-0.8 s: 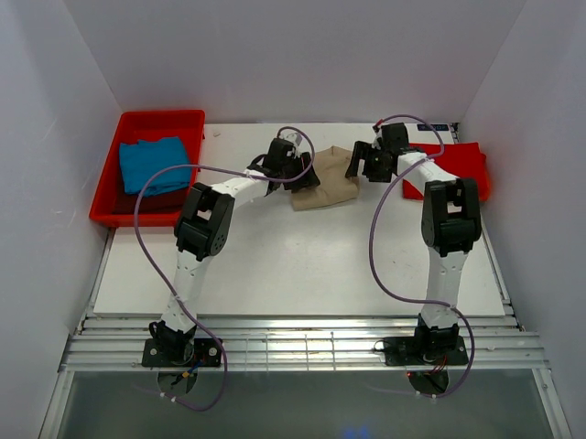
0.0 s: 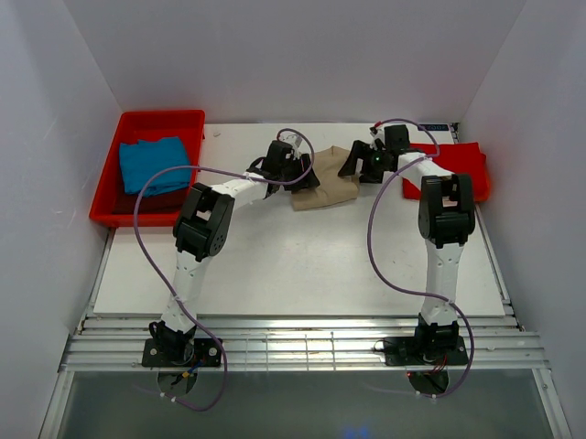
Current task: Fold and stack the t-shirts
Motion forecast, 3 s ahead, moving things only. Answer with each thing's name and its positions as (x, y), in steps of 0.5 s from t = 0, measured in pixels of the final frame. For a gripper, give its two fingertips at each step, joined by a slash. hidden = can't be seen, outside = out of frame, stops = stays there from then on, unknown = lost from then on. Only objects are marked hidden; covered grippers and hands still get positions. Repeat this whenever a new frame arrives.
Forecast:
folded tan t-shirt: (325, 179) (324, 179) (323, 180) (360, 173) (416, 160) (433, 163) (440, 166)
robot's left gripper: (305, 187)/(319, 185) (305, 187)/(319, 185) (304, 188)/(318, 186) (287, 180)/(302, 178) (276, 220)/(290, 217) (276, 217)/(290, 215) (270, 219)/(285, 216)
robot's right gripper: (339, 175)/(357, 181) (322, 174)/(341, 178) (333, 180)/(335, 181) (376, 161)/(379, 161) (424, 143)/(428, 143) (459, 149)/(463, 149) (449, 145)/(479, 147)

